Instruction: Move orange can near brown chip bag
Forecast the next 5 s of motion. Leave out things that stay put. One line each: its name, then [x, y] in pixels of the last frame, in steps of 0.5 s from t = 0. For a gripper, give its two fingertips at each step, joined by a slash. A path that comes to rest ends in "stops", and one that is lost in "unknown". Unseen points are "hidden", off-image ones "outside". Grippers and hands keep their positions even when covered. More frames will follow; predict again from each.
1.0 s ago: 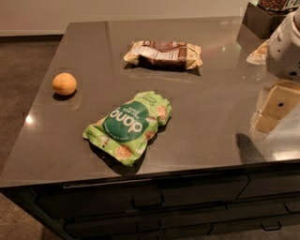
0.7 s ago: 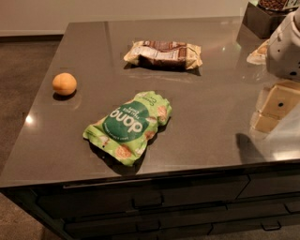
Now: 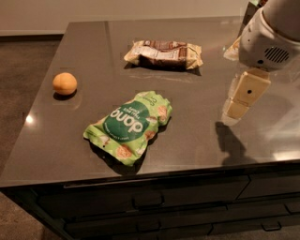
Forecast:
orange fruit: [65, 84] [65, 84] [65, 84] [65, 84] [65, 84] [65, 84] [65, 84] [65, 84] [65, 84] [60, 87] [59, 87]
robot gripper: [228, 121]/[226, 56] [193, 116]/[198, 58] [155, 107]/[164, 56] [122, 98]/[137, 50] [94, 95]/[110, 49] [75, 100]/[91, 55] [62, 107]/[78, 63] [56, 110]/[71, 68] [53, 111]/[68, 70] [58, 101]/[64, 81] [58, 101]/[63, 83]

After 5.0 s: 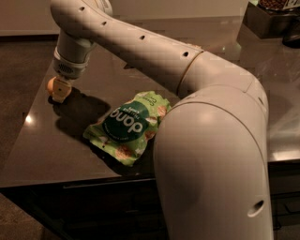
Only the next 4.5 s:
orange fruit: [59, 87] [72, 78] [92, 63] [113, 54] [132, 51] [147, 54] [153, 62] [154, 66] [155, 66] [156, 73]
robot gripper: [58, 101]/[63, 83] [69, 93]/[75, 74] [88, 78]/[93, 60] [108, 69]/[113, 51] [126, 65]/[131, 48] [140, 68]/[146, 52] [145, 74]/[152, 59] [146, 78]/[154, 63] [147, 78]/[155, 62] [142, 79]/[158, 60]

